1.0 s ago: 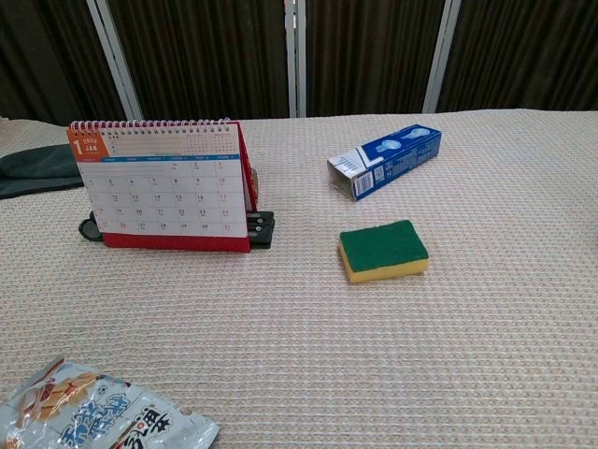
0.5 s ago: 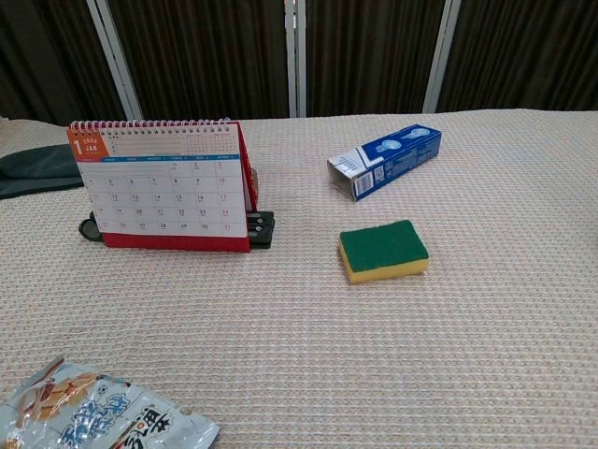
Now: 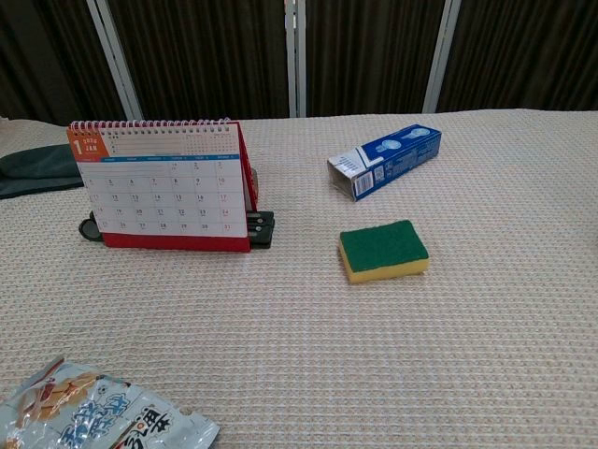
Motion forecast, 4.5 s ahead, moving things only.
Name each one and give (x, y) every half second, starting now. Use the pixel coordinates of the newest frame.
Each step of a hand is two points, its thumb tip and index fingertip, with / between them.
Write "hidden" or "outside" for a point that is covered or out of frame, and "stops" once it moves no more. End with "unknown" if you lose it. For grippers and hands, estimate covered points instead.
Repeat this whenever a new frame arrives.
red and white desk calendar: (165, 185) (165, 185) (165, 185) (165, 185) (173, 185) (175, 179) (175, 175) (175, 183) stops
left robot hand: outside (0, 267)/(7, 190) (0, 301)/(69, 221) (19, 299)/(95, 224) (52, 280)/(124, 212) (87, 226)/(159, 160) (111, 140)/(142, 55) (115, 190)/(151, 96) (105, 179)/(137, 73) outside

